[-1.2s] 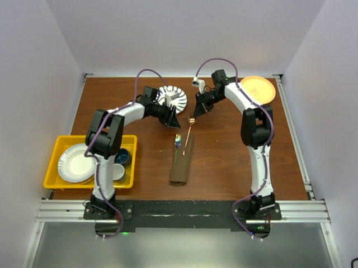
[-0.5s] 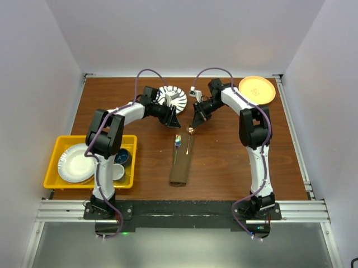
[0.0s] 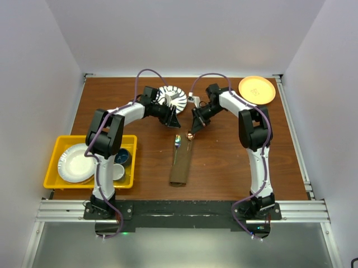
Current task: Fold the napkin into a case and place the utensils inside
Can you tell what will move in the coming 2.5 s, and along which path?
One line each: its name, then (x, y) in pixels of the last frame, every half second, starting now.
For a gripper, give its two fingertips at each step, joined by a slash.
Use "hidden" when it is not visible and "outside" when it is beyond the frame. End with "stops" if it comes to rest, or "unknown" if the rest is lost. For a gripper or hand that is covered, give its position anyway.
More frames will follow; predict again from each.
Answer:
robot's left gripper: (178, 124)/(181, 126) (177, 123)/(181, 126) (177, 123)/(181, 126) (177, 124)/(181, 127) (166, 101)/(176, 108) (137, 87)/(152, 93)
robot's right gripper: (191, 133)/(191, 133) (189, 136)/(189, 136) (188, 140)/(189, 139) (187, 134)/(190, 131) (197, 110)/(208, 104) (231, 105)/(247, 101)

